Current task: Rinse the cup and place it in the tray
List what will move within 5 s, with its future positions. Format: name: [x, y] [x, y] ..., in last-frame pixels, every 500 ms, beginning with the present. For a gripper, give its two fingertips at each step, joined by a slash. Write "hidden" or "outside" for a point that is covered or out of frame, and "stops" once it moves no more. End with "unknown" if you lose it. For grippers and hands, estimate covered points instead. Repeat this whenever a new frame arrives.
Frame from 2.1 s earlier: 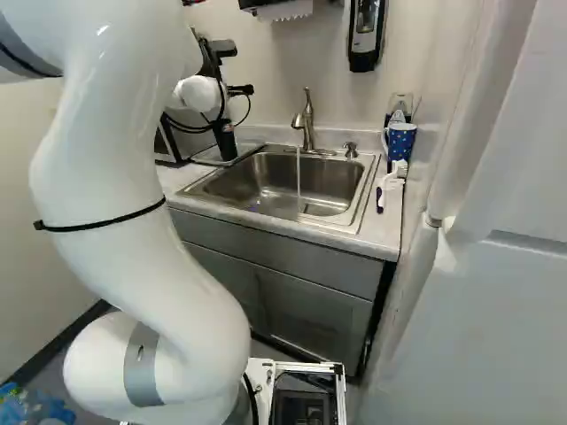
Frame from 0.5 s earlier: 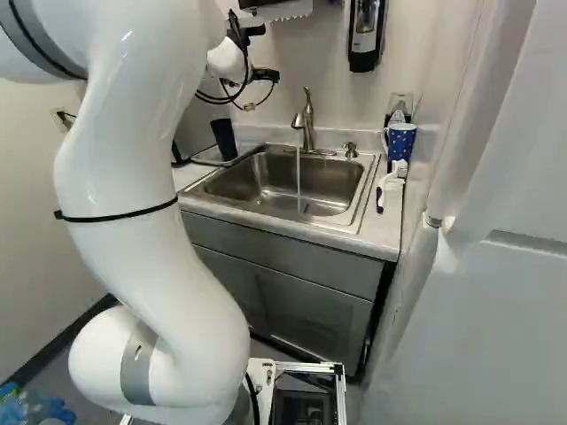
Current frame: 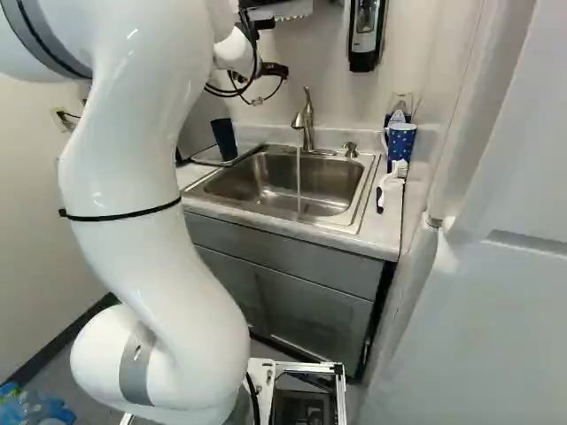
black gripper with orange tips: [248, 73]/[284, 73] [259, 77]/[295, 79] [267, 80]/[303, 81] [268, 82]/[305, 83] [270, 84]/[307, 85] [271, 87]/[309, 88] [270, 92]/[309, 91] [270, 94]/[309, 93] [273, 96]/[313, 95] [274, 104]/[314, 104] [269, 121]/[311, 122]

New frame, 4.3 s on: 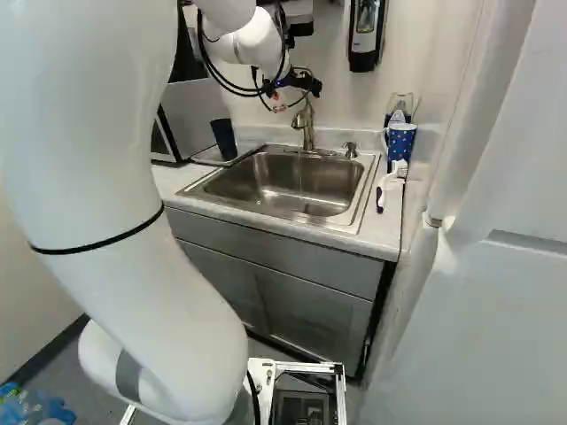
black gripper with orange tips: [276, 97]/[315, 97] [271, 114]/[313, 115] [267, 131]/[310, 133] [263, 144]/[307, 147] [262, 141]/[307, 145] [263, 124]/[308, 124] [262, 106]/[305, 105] [260, 96]/[300, 95] [261, 91]/[301, 89] [263, 87]/[302, 84] [265, 87]/[303, 84]

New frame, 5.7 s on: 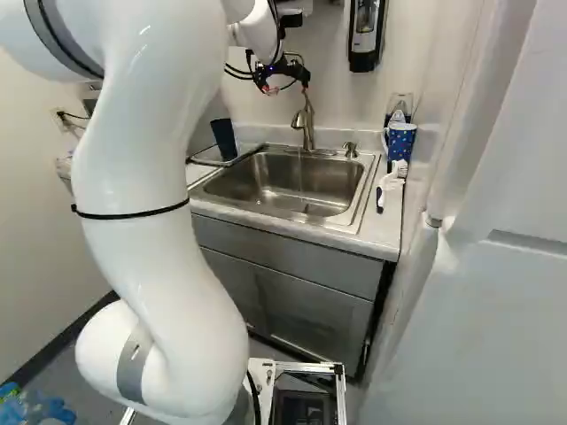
black gripper with orange tips: [268, 90]/[304, 89] [268, 91]/[304, 89] [266, 93]/[303, 93] [265, 95]/[303, 94] [272, 95]/[312, 95] [280, 97]/[322, 97] [283, 106]/[323, 105] [276, 118]/[319, 120] [266, 128]/[314, 130] stops

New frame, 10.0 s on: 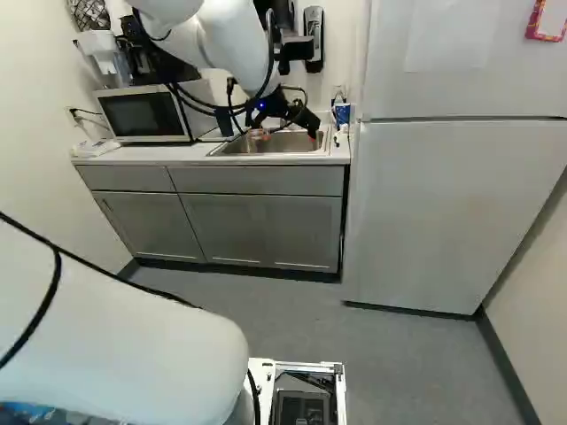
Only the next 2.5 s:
black gripper with orange tips: [268, 139]/[314, 142] [264, 148]/[309, 152] [259, 158]/[303, 163] [253, 170]/[297, 175] [248, 183]/[291, 187] [242, 196]/[285, 199]

